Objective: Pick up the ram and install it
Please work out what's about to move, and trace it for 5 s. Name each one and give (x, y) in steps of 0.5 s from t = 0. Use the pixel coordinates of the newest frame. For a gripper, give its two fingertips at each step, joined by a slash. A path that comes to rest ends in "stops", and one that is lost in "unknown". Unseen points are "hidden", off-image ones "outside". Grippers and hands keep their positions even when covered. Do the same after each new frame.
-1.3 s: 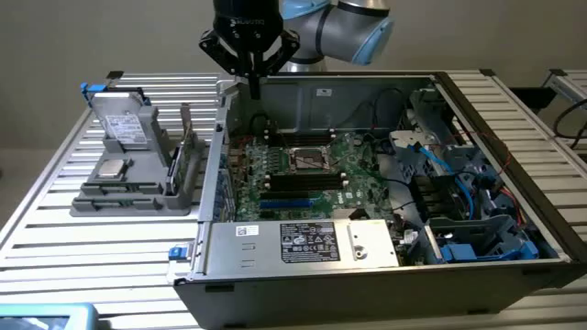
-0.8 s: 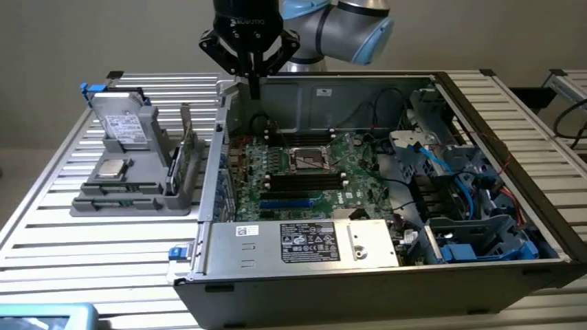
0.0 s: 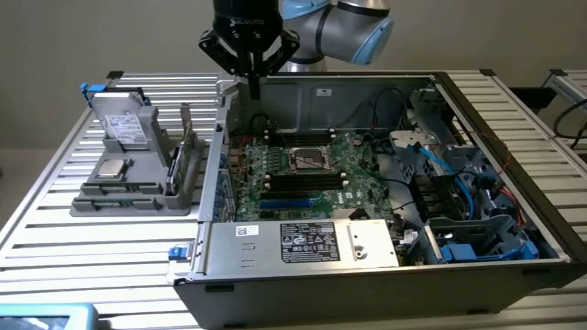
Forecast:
gripper: (255, 96)/(255, 96) (252, 99)/(251, 99) (239, 103)/(239, 103) (223, 104)/(223, 104) (207, 106)/(207, 106) (193, 109)/(192, 109) (185, 114)/(184, 114) (177, 119)/(177, 119) (167, 124)/(166, 124) (156, 128)/(155, 128) (144, 132)/(144, 132)

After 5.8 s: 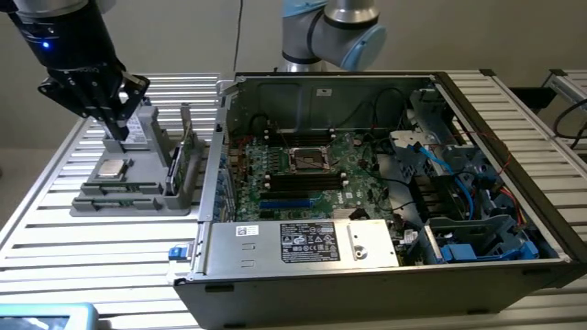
gripper: (123, 137)/(122, 137) (107, 140)/(107, 140) (92, 142)/(92, 142) (84, 144)/(83, 144) stops

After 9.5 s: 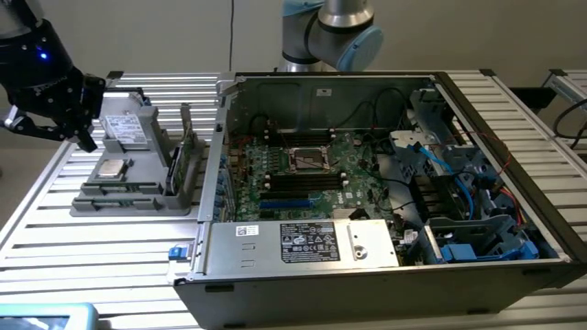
gripper: (89, 149)/(89, 149) (90, 149)/(89, 150) (90, 149)/(90, 150) (91, 149)/(91, 150) (91, 149)/(91, 150) (91, 149)/(91, 150) (91, 150)/(91, 150) (92, 146)/(85, 155) (91, 146)/(81, 162) (94, 150)/(84, 165) (98, 150)/(89, 165)

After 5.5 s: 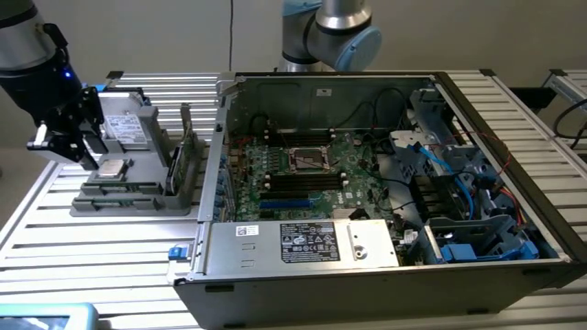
gripper: (101, 154)/(92, 169) (103, 158)/(94, 173) (104, 164)/(96, 179) (106, 167)/(98, 182) (109, 171)/(101, 186) (111, 174)/(103, 189) (112, 179)/(105, 194) (114, 183)/(107, 198) (117, 186)/(110, 202) (121, 189)/(115, 204) (123, 192)/(116, 207)

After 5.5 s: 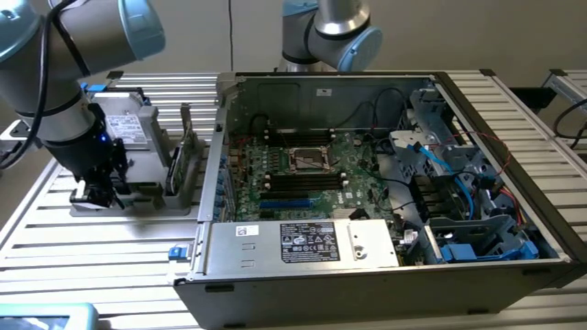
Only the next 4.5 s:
green RAM stick: (116, 202) (116, 202) (112, 198) (107, 191) (101, 184) (96, 177) (90, 169) (86, 161) (83, 152) (83, 144)
gripper: (124, 194)/(118, 209) (123, 199)/(120, 205) (119, 196)/(118, 198) (113, 188)/(113, 190) (109, 181)/(108, 183) (105, 176)/(105, 178) (100, 167)/(99, 169) (96, 160)/(95, 162) (95, 151)/(94, 153) (96, 141)/(95, 143)

